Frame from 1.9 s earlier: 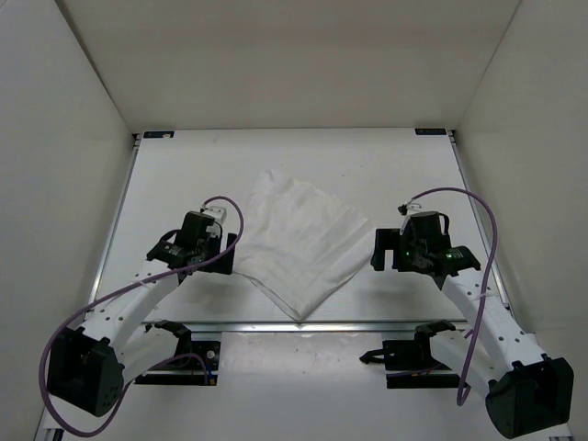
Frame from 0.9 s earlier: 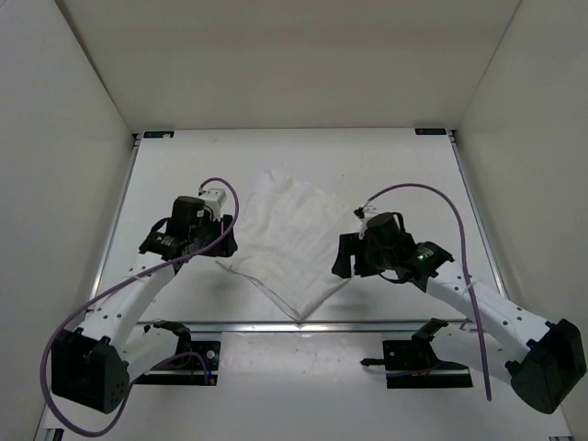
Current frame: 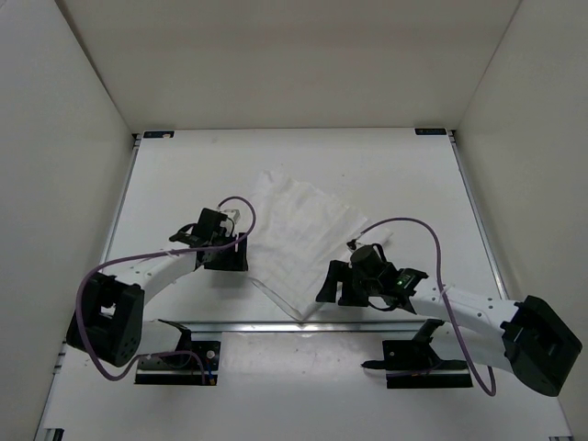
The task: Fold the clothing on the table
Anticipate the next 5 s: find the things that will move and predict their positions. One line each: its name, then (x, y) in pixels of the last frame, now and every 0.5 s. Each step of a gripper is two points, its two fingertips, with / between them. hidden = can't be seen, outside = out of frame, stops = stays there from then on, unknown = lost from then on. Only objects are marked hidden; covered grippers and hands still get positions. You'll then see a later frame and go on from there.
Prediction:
white pleated skirt: (300, 241) (304, 241) (306, 241) (291, 239) (290, 241) (285, 208) (289, 196) (295, 235) (304, 263) (289, 140) (297, 191)
robot's left gripper: (225, 267)/(247, 268) (239, 268)/(244, 268) (248, 252)/(250, 252) (257, 224)/(259, 224) (258, 229)/(260, 229) (254, 223)/(256, 223) (250, 116)/(252, 115) (252, 254)/(253, 254) (248, 201)/(250, 201) (238, 130)/(240, 130) (236, 273)/(249, 268)
robot's right gripper: (318, 299)/(335, 302) (315, 298)/(332, 301) (327, 301)/(327, 301) (325, 288)/(335, 293) (281, 304)/(297, 311) (293, 286)/(293, 286) (345, 152)/(345, 152) (344, 259)/(344, 259) (351, 215)/(351, 215) (346, 146)/(346, 146) (341, 251)/(362, 252)

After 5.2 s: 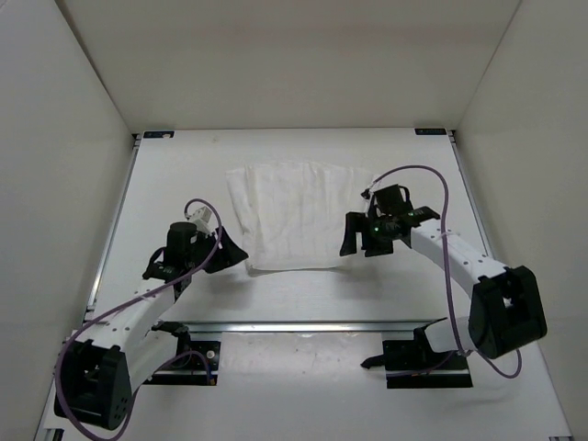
white pleated skirt: (300, 214) (300, 214) (300, 214) (302, 214) (302, 214) (300, 213) (279, 221) (269, 232) (277, 232) (285, 234) (289, 237)
robot's left gripper: (232, 260)/(248, 255) (240, 259)/(256, 256) (247, 253)/(264, 253) (243, 263)/(259, 264) (250, 258)/(260, 260) (269, 240)/(271, 240) (244, 245)/(245, 244) (239, 261)/(240, 260) (239, 267)/(240, 266) (249, 267)/(250, 266) (243, 272)/(244, 272)
robot's right gripper: (342, 253)/(363, 253) (350, 260)/(365, 264) (350, 263)/(366, 267) (350, 266)/(365, 269) (349, 268)/(364, 271) (349, 267)/(363, 273) (347, 264)/(358, 269) (308, 278)/(320, 283) (312, 288)/(312, 288) (348, 250)/(351, 251) (344, 287)/(353, 291)

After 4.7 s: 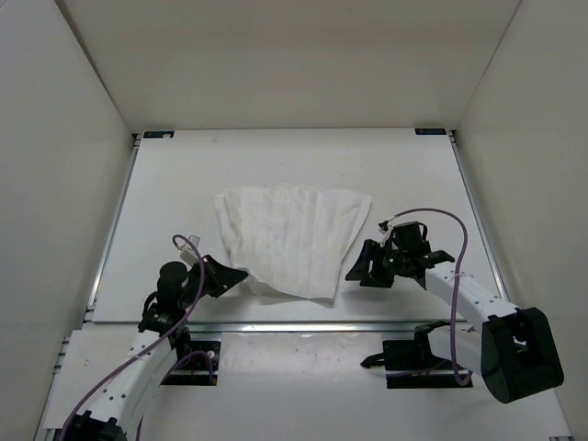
white pleated skirt: (289, 237) (288, 237) (290, 241) (294, 248) (298, 255) (301, 242) (297, 218) (298, 222) (301, 241) (291, 255) (291, 255)
robot's left gripper: (245, 274)/(246, 273) (242, 275)/(243, 274) (242, 275)/(243, 274) (244, 278)/(245, 277) (239, 209)/(240, 210) (250, 117)/(252, 116) (256, 201)/(257, 200) (259, 266)/(260, 265) (252, 276)/(253, 275) (248, 258)/(249, 257) (249, 255)/(250, 254)
robot's right gripper: (347, 277)/(358, 281) (335, 292)/(343, 296) (322, 295)/(329, 301) (344, 270)/(344, 270) (363, 207)/(363, 207) (349, 121)/(349, 121) (356, 188)/(356, 188) (359, 262)/(359, 262) (367, 277)/(367, 277) (370, 258)/(370, 258) (320, 301)/(336, 285)

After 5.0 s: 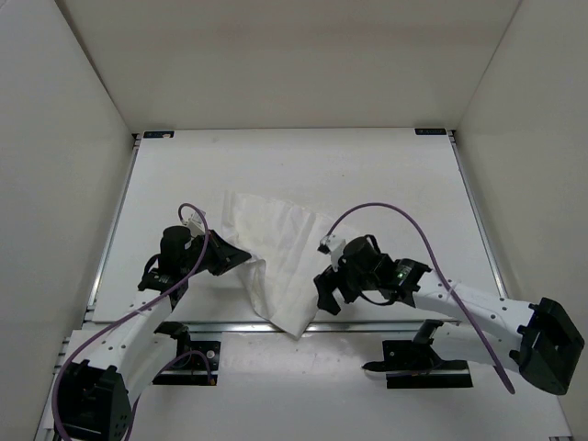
white pleated skirt: (291, 255) (291, 255) (291, 255) (290, 251) (293, 244) (301, 242) (304, 247) (304, 247) (304, 242) (303, 234) (294, 219)
robot's left gripper: (249, 256)/(250, 255) (249, 257)/(250, 256) (249, 258)/(250, 257) (249, 258)/(250, 257) (246, 252)/(247, 251) (244, 244)/(250, 241) (242, 257)/(254, 257) (252, 290)/(264, 291) (265, 301)/(271, 301) (267, 270)/(267, 270) (281, 173)/(281, 173)
robot's right gripper: (318, 304)/(336, 285) (309, 328)/(316, 297) (301, 332)/(304, 300) (302, 317)/(302, 316) (324, 271)/(324, 271) (351, 249)/(351, 249) (349, 255)/(349, 255) (350, 254)/(350, 254) (347, 257)/(347, 257) (341, 258)/(349, 256) (351, 248)/(352, 248)

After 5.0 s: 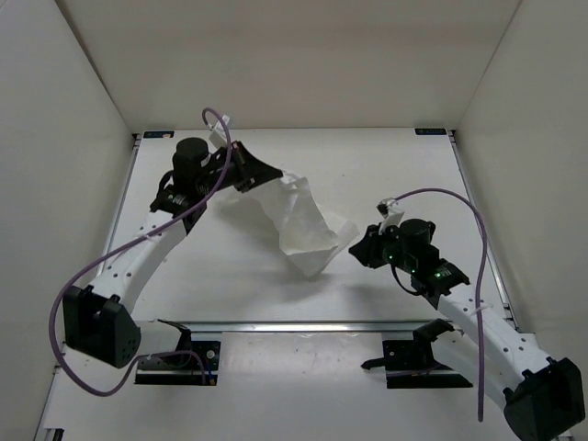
white pleated skirt: (293, 219) (290, 211) (290, 211) (289, 212) (285, 208) (301, 202) (299, 168) (297, 190) (302, 236) (303, 245) (303, 254)
robot's left gripper: (281, 172)/(281, 172) (282, 170)/(282, 170) (281, 172)/(281, 172) (281, 173)/(281, 173) (278, 172)/(278, 172) (251, 146)/(251, 146) (246, 124)/(246, 124) (246, 160)/(246, 160) (253, 262)/(253, 262) (248, 281)/(248, 281) (246, 276)/(246, 276)
robot's right gripper: (351, 248)/(352, 248) (330, 256)/(344, 253) (315, 258)/(335, 251) (306, 264)/(326, 257) (311, 248)/(311, 248) (355, 194)/(355, 194) (349, 143)/(349, 143) (352, 176)/(352, 176) (348, 273)/(348, 273) (351, 281)/(351, 281) (355, 290)/(355, 290)

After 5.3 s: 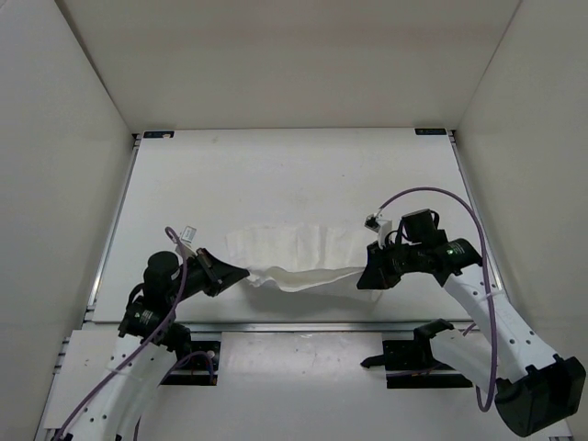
white pleated skirt: (303, 259) (305, 244) (304, 234) stops
robot's left gripper: (248, 271)/(248, 271) (249, 241)/(249, 241) (237, 209)/(248, 195) (250, 213)/(260, 207) (252, 215)/(265, 210) (263, 210)/(263, 210) (252, 218)/(263, 215) (262, 215)/(273, 212) (271, 212)/(274, 212) (270, 206)/(270, 206) (244, 214)/(244, 214)
robot's right gripper: (358, 285)/(358, 285) (353, 247)/(353, 247) (352, 201)/(363, 205) (352, 221)/(361, 222) (348, 226)/(358, 228) (352, 229)/(352, 229) (353, 215)/(353, 215) (349, 223)/(349, 223) (349, 224)/(349, 224) (357, 223)/(357, 223) (368, 233)/(368, 233)

